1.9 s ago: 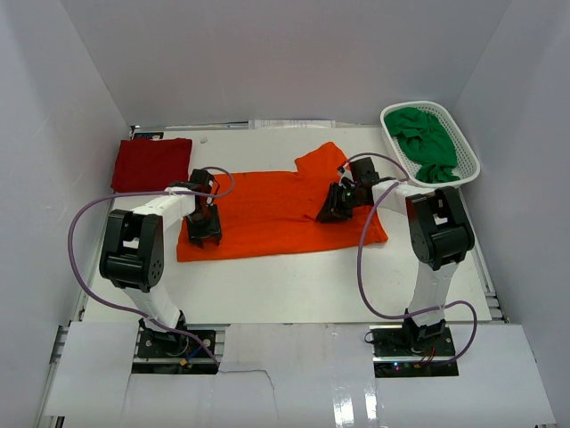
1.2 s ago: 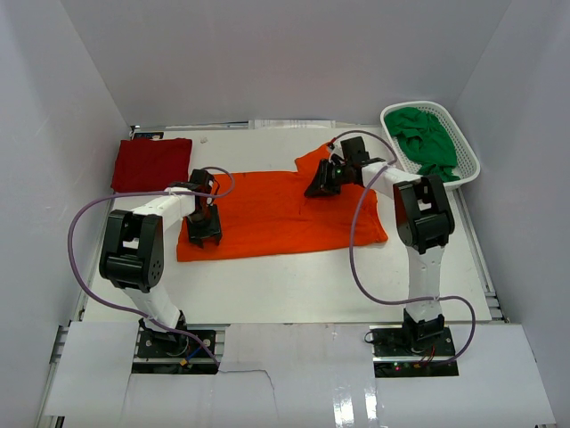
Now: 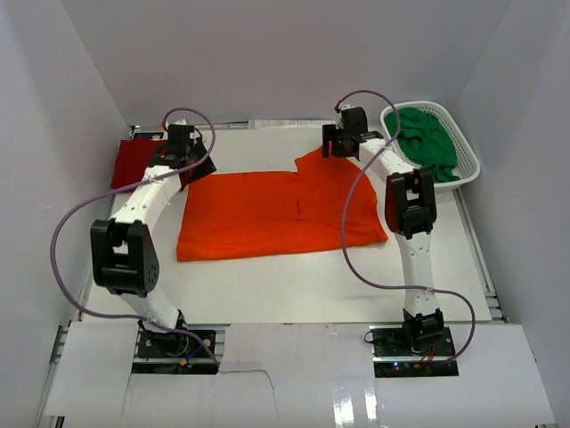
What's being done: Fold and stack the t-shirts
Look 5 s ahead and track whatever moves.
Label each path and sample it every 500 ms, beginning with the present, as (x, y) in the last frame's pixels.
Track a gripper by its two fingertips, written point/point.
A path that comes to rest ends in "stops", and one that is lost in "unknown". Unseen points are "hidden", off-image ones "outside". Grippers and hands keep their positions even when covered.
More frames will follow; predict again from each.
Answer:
robot's left gripper: (201, 174)/(212, 168) (202, 169)/(212, 163) (202, 165)/(213, 159) (201, 169)/(211, 163) (196, 173)/(206, 167) (190, 178)/(199, 173) (190, 179)/(198, 174) (193, 173)/(193, 173) (194, 174)/(194, 174) (198, 179)/(198, 179) (194, 181)/(194, 181)
robot's right gripper: (323, 153)/(342, 152) (322, 144)/(338, 143) (323, 145)/(338, 145) (328, 144)/(335, 144) (332, 144)/(332, 144) (332, 145)/(332, 145) (333, 146)/(333, 146) (333, 147)/(333, 147) (337, 130)/(337, 130) (339, 135)/(339, 135) (338, 140)/(338, 140)

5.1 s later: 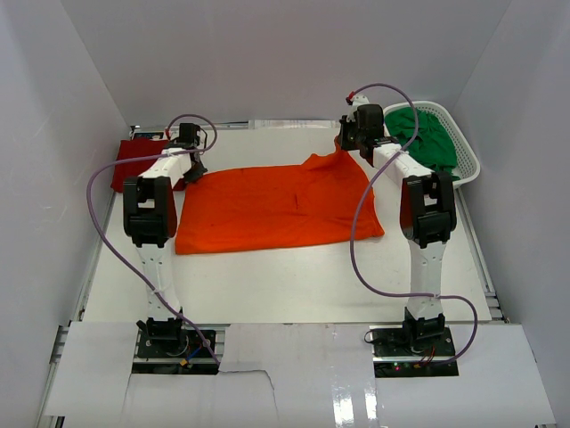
orange t-shirt: (285, 203) (285, 203) (285, 202) (285, 202) (284, 202) (283, 203) (282, 205) (282, 209) (282, 212) (282, 215) (282, 219)
robot's left gripper: (194, 180)/(194, 180) (190, 179)/(201, 174) (190, 176)/(201, 171) (194, 174)/(196, 172) (195, 173)/(195, 173) (198, 176)/(198, 176) (192, 178)/(192, 178) (188, 187)/(188, 187) (194, 181)/(194, 181) (188, 193)/(188, 193) (189, 206)/(189, 206)
robot's right gripper: (338, 140)/(338, 140) (338, 140)/(338, 140) (337, 140)/(337, 140) (337, 140)/(337, 140) (338, 140)/(338, 140) (345, 143)/(345, 143) (351, 155)/(351, 155) (356, 167)/(356, 167) (362, 174)/(362, 174) (363, 185)/(363, 185) (365, 204)/(365, 204)

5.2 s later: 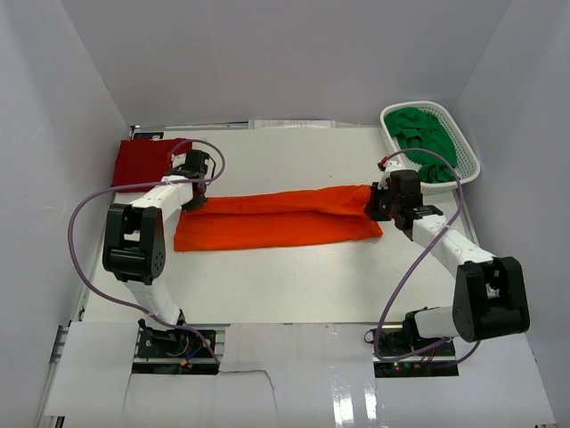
robot's left gripper: (189, 209)/(189, 209) (187, 213)/(187, 213) (171, 228)/(193, 220) (178, 212)/(198, 203) (179, 217)/(192, 207) (189, 209)/(191, 208) (182, 207)/(184, 206) (181, 198)/(182, 197) stops
robot's right gripper: (366, 209)/(366, 209) (366, 219)/(371, 219) (368, 222)/(382, 222) (345, 207)/(356, 206) (333, 199)/(344, 198) (332, 202)/(342, 201) (327, 208)/(339, 206) (319, 216)/(330, 214) (312, 210)/(322, 207) (314, 208)/(317, 207) (309, 213)/(310, 213)

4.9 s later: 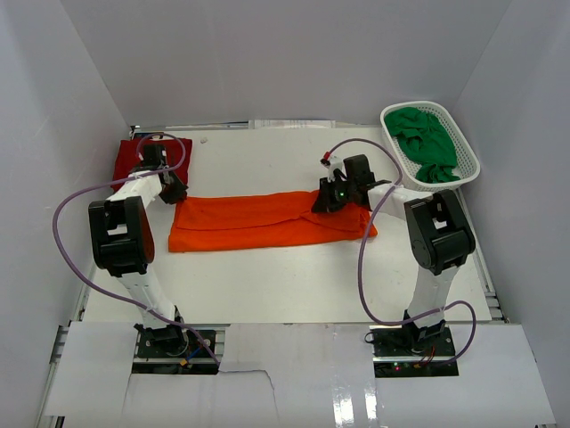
robot's left gripper: (183, 198)/(184, 197) (184, 198)/(185, 197) (187, 197)/(189, 196) (190, 170)/(205, 163) (260, 182)/(273, 177) (309, 190)/(320, 186) (323, 213)/(332, 207) (323, 210)/(333, 205) stops
robot's right gripper: (312, 210)/(312, 210) (299, 233)/(305, 233) (298, 217)/(311, 215) (321, 203)/(331, 203) (324, 197)/(332, 196) (330, 208)/(336, 208) (330, 209)/(336, 208) (328, 211)/(335, 211) (333, 224)/(340, 225) (333, 245)/(341, 246) (336, 253)/(346, 253)

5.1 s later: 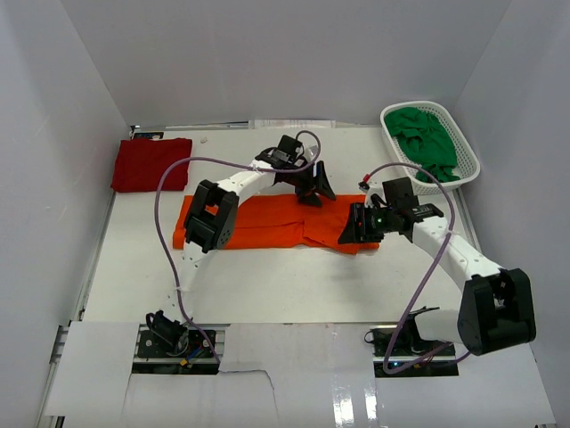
orange t-shirt: (276, 223) (276, 223) (276, 223) (275, 221) (273, 214) (274, 214) (287, 222) (297, 227) (307, 232) stops
robot's left gripper: (324, 205)/(336, 199) (265, 174)/(279, 168) (215, 217)/(235, 213) (208, 218)/(232, 212) (208, 220)/(232, 212) (226, 252)/(248, 239) (260, 277)/(282, 265) (300, 304)/(324, 295) (325, 254)/(349, 247) (261, 221)/(282, 214) (251, 237)/(272, 234)
robot's right gripper: (338, 242)/(350, 241) (344, 231)/(354, 232) (339, 230)/(353, 231) (336, 230)/(350, 231) (332, 205)/(345, 206) (326, 171)/(337, 172) (321, 155)/(330, 158) (316, 145)/(324, 149) (322, 124)/(326, 130) (327, 156)/(341, 154) (328, 240)/(351, 237)

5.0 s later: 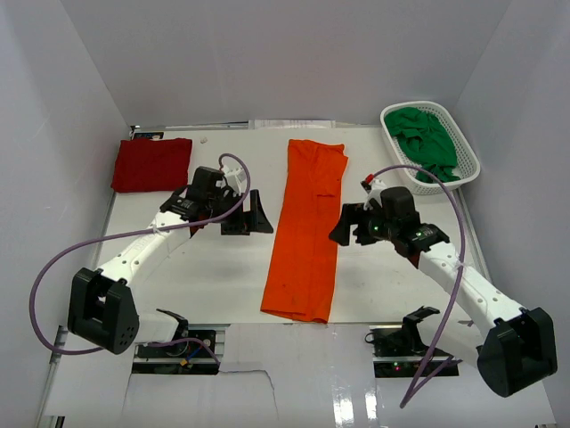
orange t-shirt: (307, 232) (307, 232) (307, 232) (307, 232) (307, 232) (307, 232) (308, 232) (308, 231) (309, 223) (311, 210) (312, 201)
robot's left gripper: (251, 232)/(273, 230) (251, 285)/(273, 279) (257, 306)/(279, 299) (261, 311)/(271, 308) (260, 309)/(270, 305) (265, 301)/(269, 300) (269, 303)/(269, 303) (263, 302)/(263, 302) (273, 276)/(273, 276) (280, 228)/(280, 228) (284, 205)/(284, 205)
robot's right gripper: (329, 235)/(352, 232) (319, 303)/(342, 303) (316, 309)/(330, 311) (319, 314)/(324, 315) (318, 316)/(324, 317) (318, 318)/(323, 319) (321, 319)/(321, 319) (323, 316)/(323, 316) (322, 301)/(322, 301) (331, 254)/(331, 254) (332, 226)/(332, 226)

